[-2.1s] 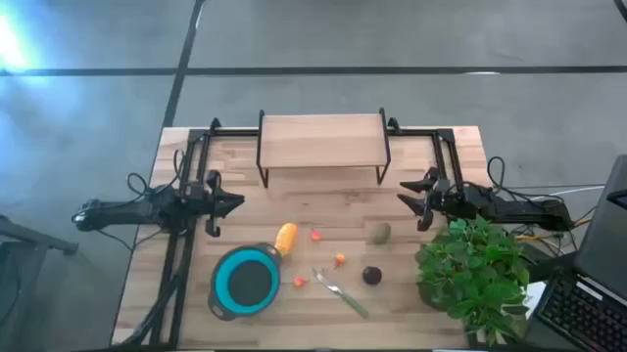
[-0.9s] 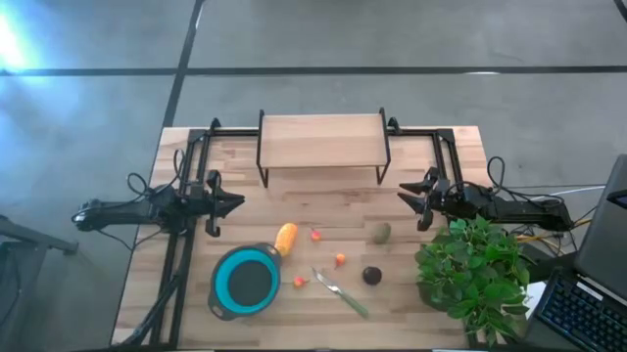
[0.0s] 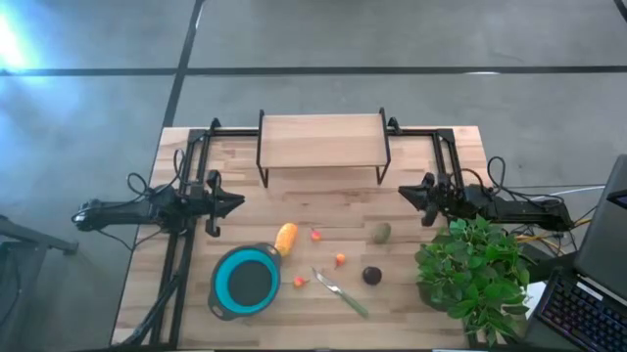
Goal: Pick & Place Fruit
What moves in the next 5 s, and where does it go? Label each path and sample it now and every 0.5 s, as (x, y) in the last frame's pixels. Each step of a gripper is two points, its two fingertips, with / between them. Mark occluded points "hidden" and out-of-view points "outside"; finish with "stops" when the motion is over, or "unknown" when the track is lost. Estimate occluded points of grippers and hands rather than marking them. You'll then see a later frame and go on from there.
robot's left gripper: (248, 200)/(248, 203) (248, 200)/(247, 203) (247, 199)/(246, 201) (242, 192)/(240, 195) (244, 185)/(240, 193) (245, 183)/(246, 192) (238, 188)/(242, 197) (239, 214)/(244, 222) (237, 227)/(243, 237) (236, 239)/(239, 251) (236, 244)/(237, 257)
robot's right gripper: (398, 190)/(398, 189) (406, 182)/(405, 181) (423, 170)/(422, 167) (417, 171)/(416, 167) (400, 178)/(400, 173) (400, 179)/(399, 174) (400, 183)/(398, 177) stops

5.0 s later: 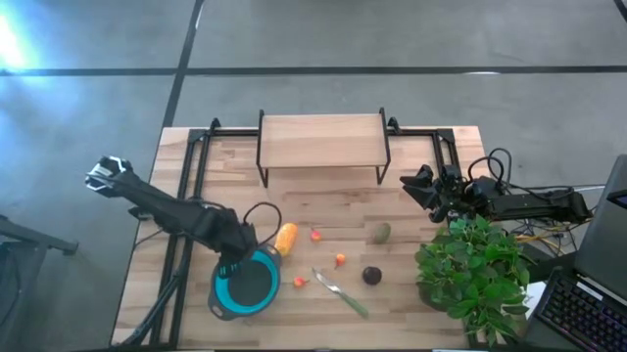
teal and gray colander: (246, 282) (246, 282) (242, 287) (251, 279) (270, 259) (287, 225) (298, 187) (303, 161) (305, 137) (302, 129) (297, 133)
robot's left gripper: (236, 244)/(237, 257) (235, 251)/(237, 263) (234, 261)/(234, 263) (233, 260)/(233, 260) (247, 246)/(247, 247) (264, 214)/(265, 214) (274, 185)/(275, 185) (278, 162)/(279, 161) (278, 138)/(279, 137) (271, 133)/(272, 132) (269, 140)/(270, 140)

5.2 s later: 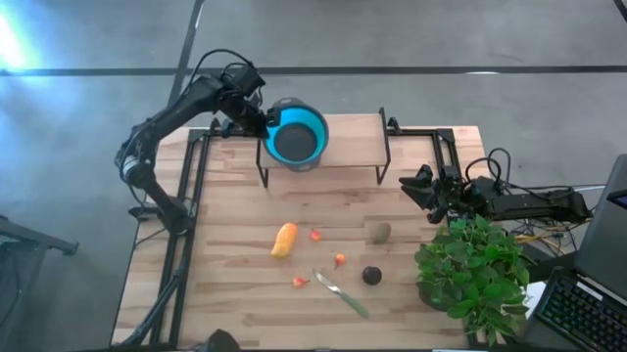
robot's left gripper: (266, 137)/(268, 137) (265, 139)/(267, 139) (265, 136)/(269, 135) (263, 127)/(272, 124) (258, 130)/(267, 128) (253, 126)/(263, 125) (239, 118)/(248, 119) (255, 147)/(263, 152) (268, 176)/(275, 182) (268, 195)/(274, 202) (268, 211)/(273, 219)
robot's right gripper: (401, 187)/(399, 180) (401, 187)/(398, 180) (401, 187)/(398, 180) (401, 188)/(398, 179) (402, 189)/(398, 178) (406, 189)/(400, 176) (399, 187)/(397, 172) (393, 206)/(392, 190) (388, 228)/(385, 209) (388, 243)/(380, 219) (387, 250)/(379, 231)

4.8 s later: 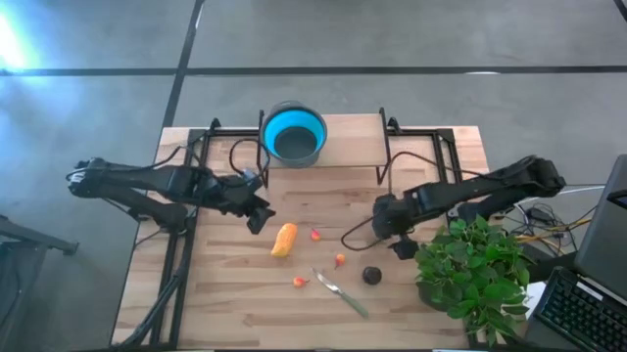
robot's left gripper: (269, 205)/(275, 213) (266, 216)/(272, 223) stops
robot's right gripper: (387, 248)/(379, 228) (386, 249)/(377, 231) (390, 248)/(381, 227) (388, 246)/(382, 225) (385, 247)/(384, 225) (380, 240)/(388, 220) (380, 238)/(394, 221) (385, 241)/(399, 226) (388, 240)/(397, 230) (386, 240)/(393, 230) (372, 233)/(378, 224)

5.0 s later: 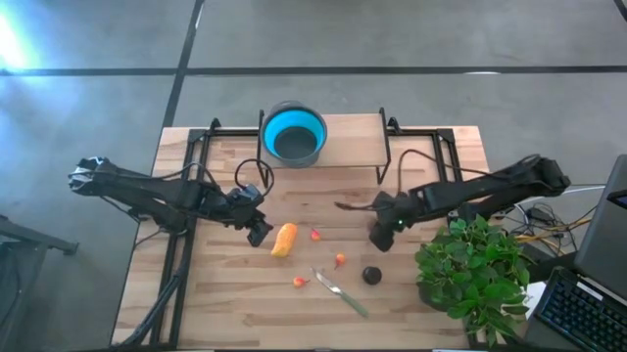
brown kiwi: hidden hidden (340, 215) (329, 214) (320, 212) (312, 215) (304, 217) (298, 218) stops
robot's left gripper: (265, 216)/(273, 227) (273, 211)/(281, 226) (292, 208)/(296, 226) (304, 205)/(307, 226) (306, 198)/(307, 219) (306, 197)/(308, 215) (304, 201)/(307, 218) (301, 205)/(301, 221) stops
robot's right gripper: (372, 233)/(378, 224) (353, 224)/(357, 216) (337, 221)/(340, 213) (322, 219)/(322, 210) (316, 218)/(316, 209) (308, 222)/(308, 212) (295, 226)/(294, 217) (292, 226)/(292, 217) (291, 226)/(291, 216) (291, 228)/(291, 217) (291, 231)/(291, 215)

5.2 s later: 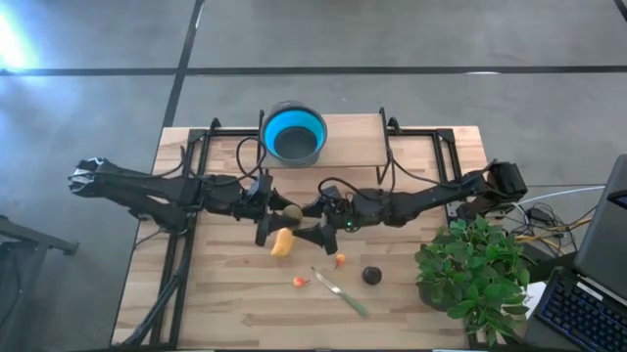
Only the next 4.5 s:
brown kiwi: (293, 217) (286, 195) (280, 172) (277, 148) (279, 134) (283, 131) hidden hidden hidden hidden
robot's left gripper: (299, 207)/(299, 219) (294, 200)/(295, 213) (284, 166)/(287, 178) (276, 135)/(282, 143) (280, 123)/(288, 130) (282, 122)/(291, 128) (286, 125)/(296, 132) (286, 129)/(295, 135) stops
robot's right gripper: (293, 232)/(294, 213) (302, 223)/(303, 207) (309, 216)/(312, 202) (310, 197)/(314, 186) (311, 175)/(317, 165) stops

